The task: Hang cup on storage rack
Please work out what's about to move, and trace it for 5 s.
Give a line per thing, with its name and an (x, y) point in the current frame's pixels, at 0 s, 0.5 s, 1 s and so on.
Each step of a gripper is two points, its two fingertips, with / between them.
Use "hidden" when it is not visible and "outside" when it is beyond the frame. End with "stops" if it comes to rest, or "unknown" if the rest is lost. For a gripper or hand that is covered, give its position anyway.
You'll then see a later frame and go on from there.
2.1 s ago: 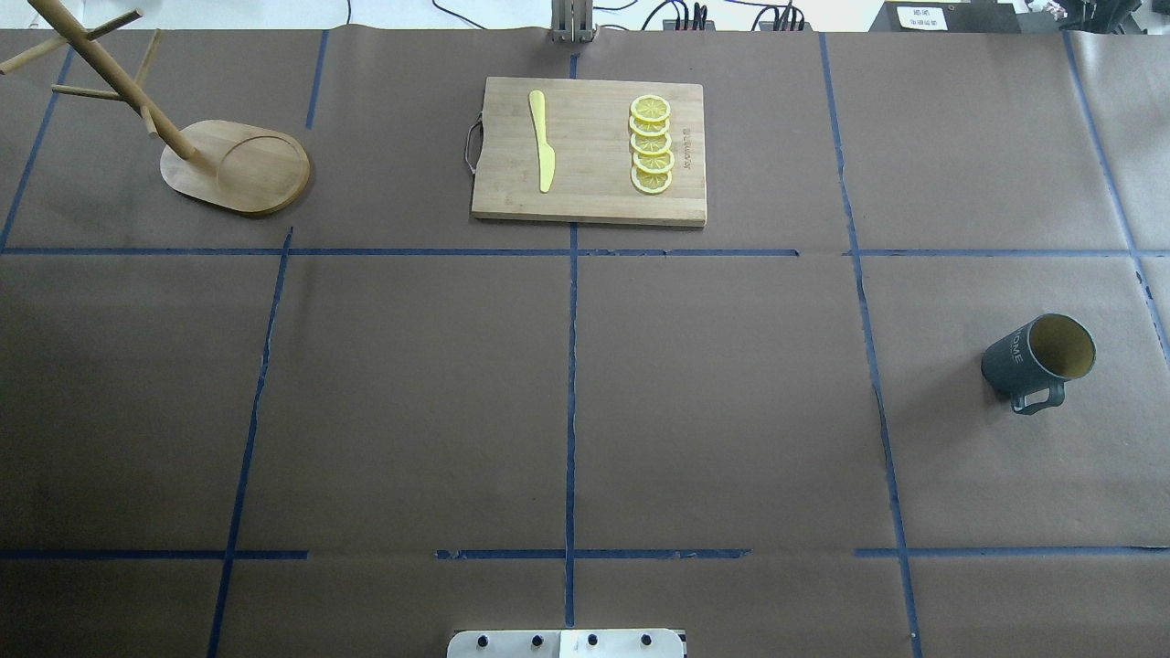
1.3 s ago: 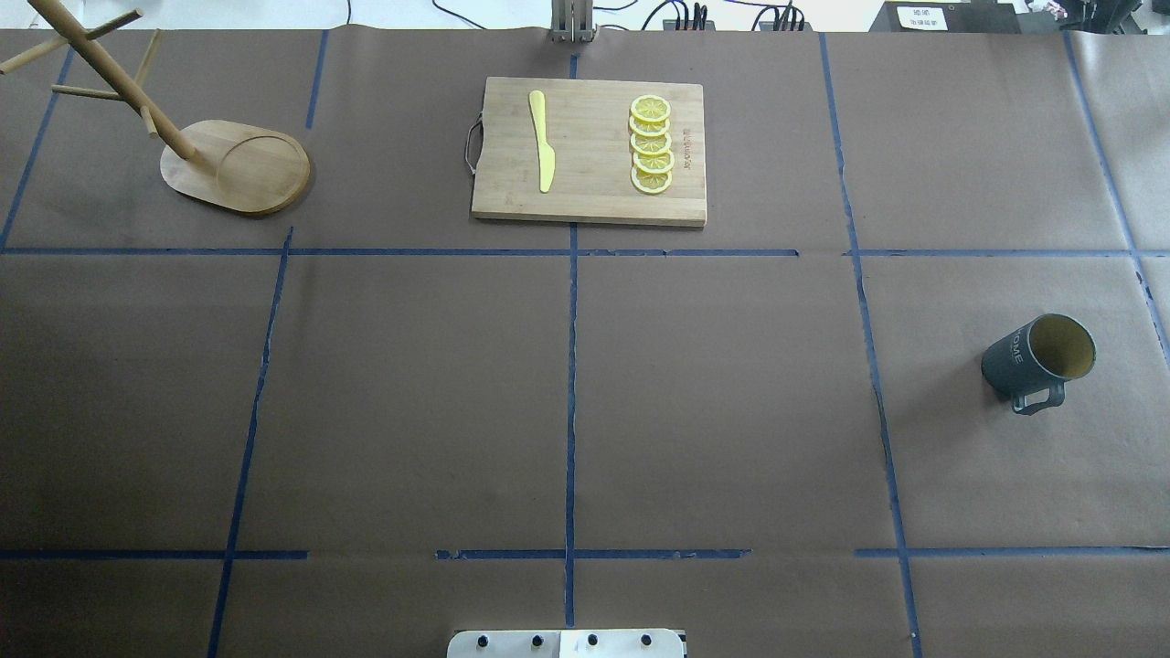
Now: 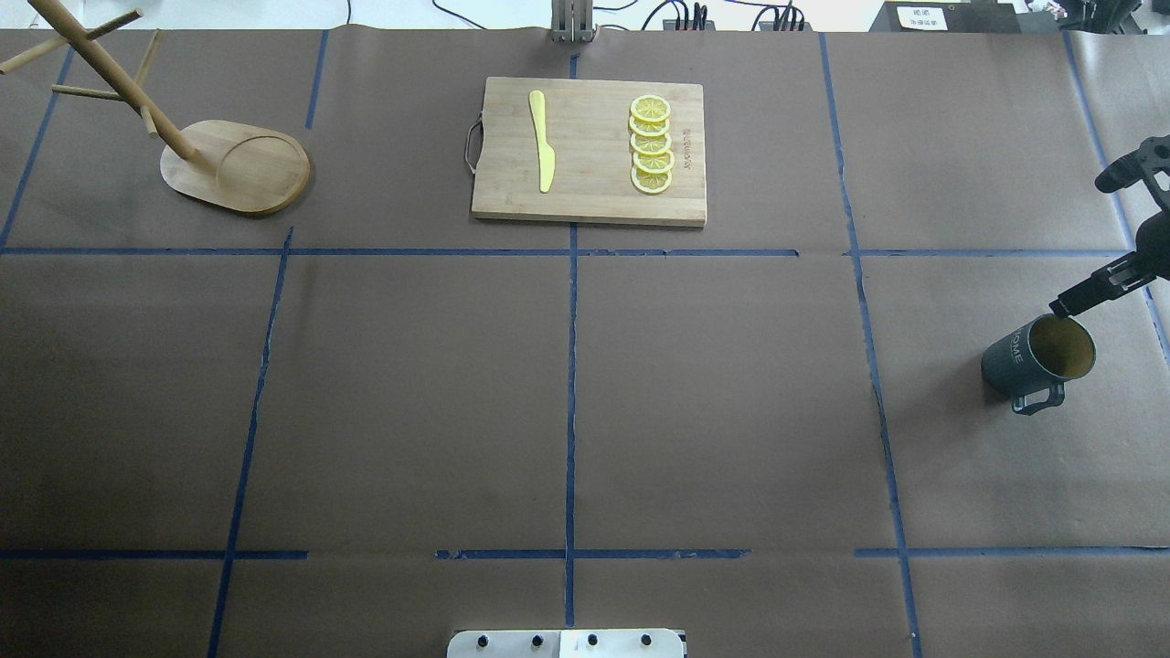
dark teal mug: (1037, 362) (1037, 362) (1037, 362) (1037, 362) (1018, 345) (984, 330) (879, 302) (761, 304) (610, 350) (579, 364) (568, 370)
robot's right gripper: (1056, 311)/(1111, 282) (1043, 330)/(1098, 301) (1036, 346)/(1089, 317) (1026, 344)/(1072, 321) (1038, 335)/(1043, 332) (1024, 324)/(1026, 323) (897, 297)/(900, 296) (741, 308)/(745, 307) (642, 349)/(646, 349) (609, 367)/(613, 367) (603, 374)/(607, 374)

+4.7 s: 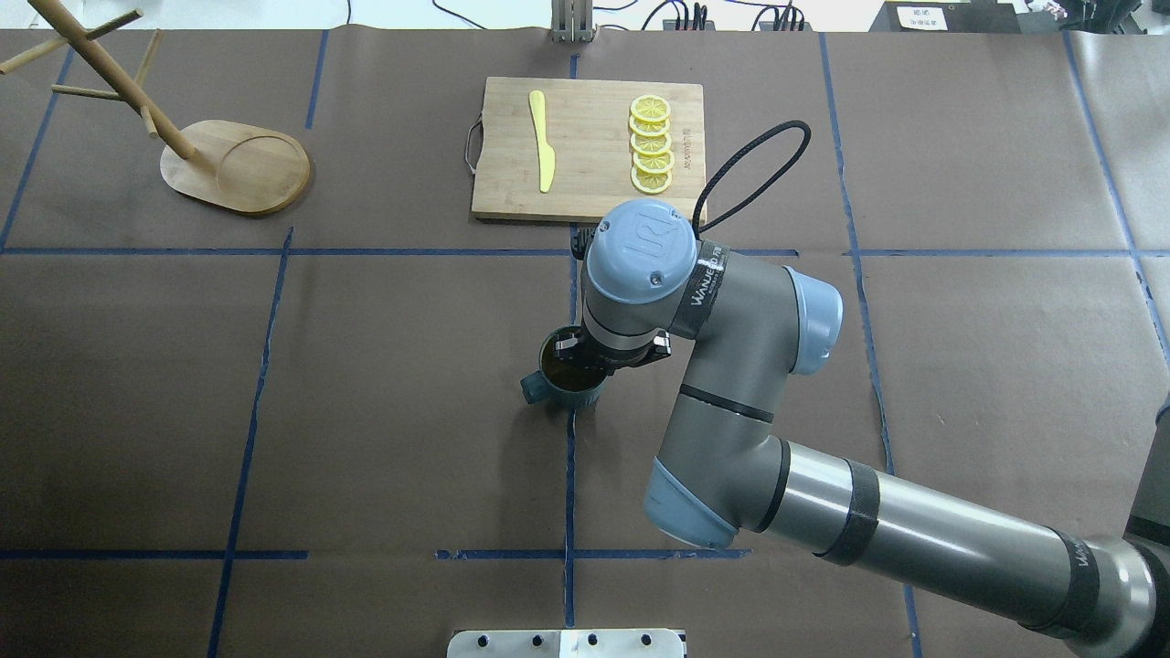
robot's left gripper: outside outside outside outside outside outside outside outside outside (108, 222)/(138, 270) (276, 262)/(301, 316)
robot's right gripper: (605, 371)/(608, 370) (593, 375)/(616, 374) (585, 344)/(654, 342) (672, 256)/(749, 253) (882, 193)/(952, 178) (1109, 237)/outside outside outside stops

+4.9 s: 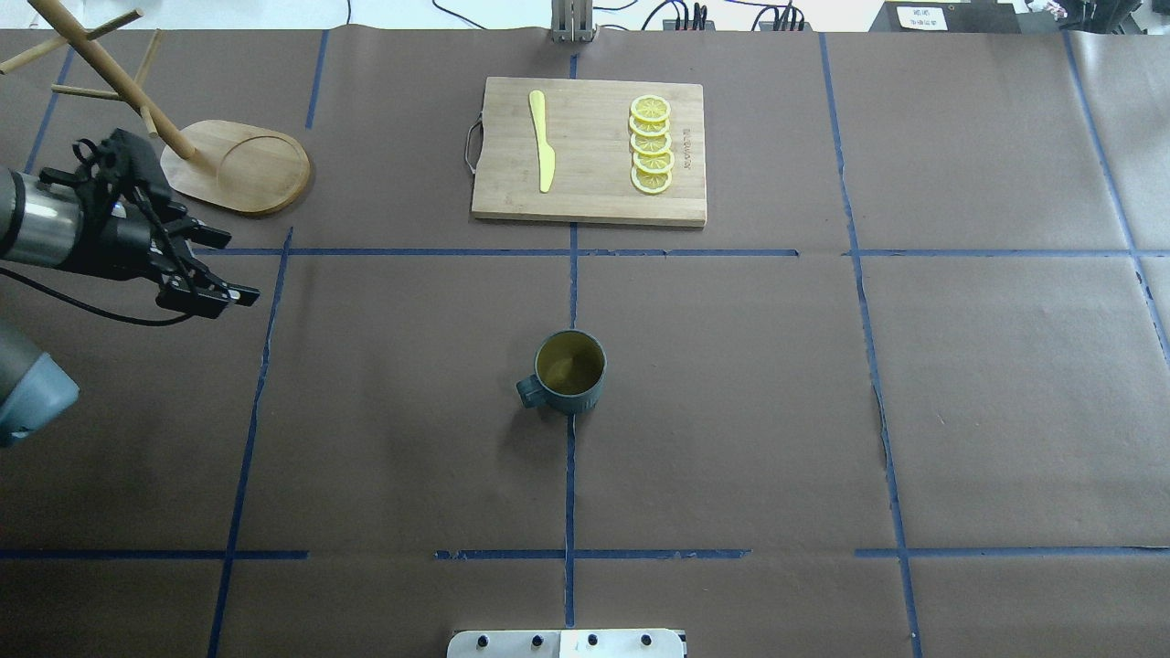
dark teal mug: (567, 371) (567, 371) (567, 371) (567, 371) (567, 371) (567, 371) (568, 371) (570, 371) (574, 368) (571, 328) (540, 255)
robot's left gripper: (233, 247)/(258, 299) (381, 297)/(407, 355) (470, 361)/(501, 422) (504, 388)/(536, 447) (519, 387)/(552, 446) (521, 379)/(555, 437) (524, 378)/(553, 426) (533, 388)/(549, 413) (543, 391)/(552, 404) (555, 368)/(566, 379) (531, 300)/(543, 302)

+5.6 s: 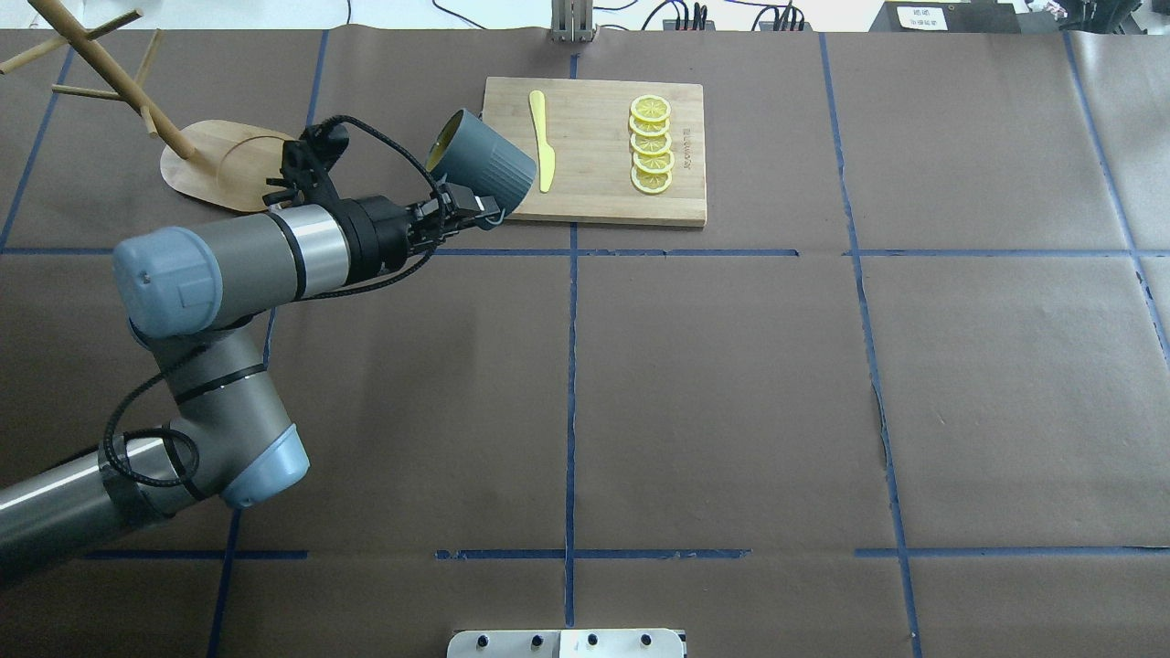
dark teal mug: (483, 163) (410, 91) (358, 42) (299, 14) (229, 6) (186, 10) (166, 23) (153, 28) (140, 37) stops
robot's left gripper: (484, 214)/(494, 206) (422, 125)/(426, 109) (362, 40)/(358, 18) outside outside (180, 7)/outside (160, 24)/(148, 5) (150, 31)/(138, 12) (136, 49)/(124, 30) (134, 56)/(122, 38) (143, 84)/(97, 15)

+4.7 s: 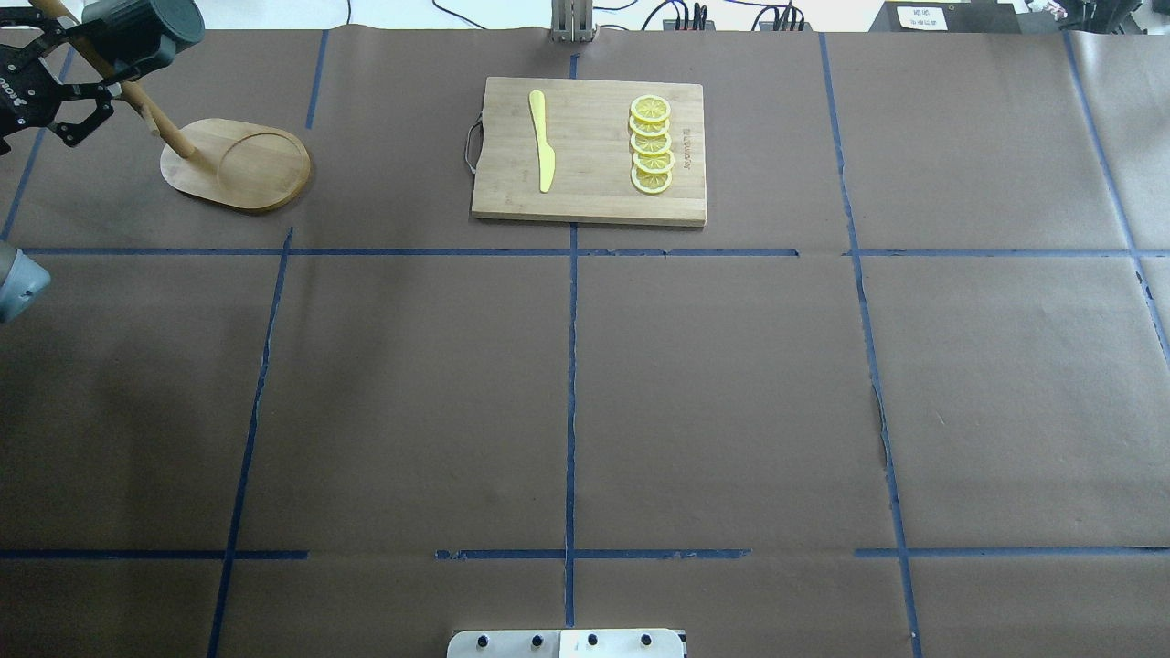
robot's left gripper: (137, 65)/(115, 31) (145, 88)/(92, 9) (148, 94)/(103, 10) (108, 99)/(103, 18) (46, 90)/(64, 36) (6, 110)/(39, 89) outside outside outside outside outside

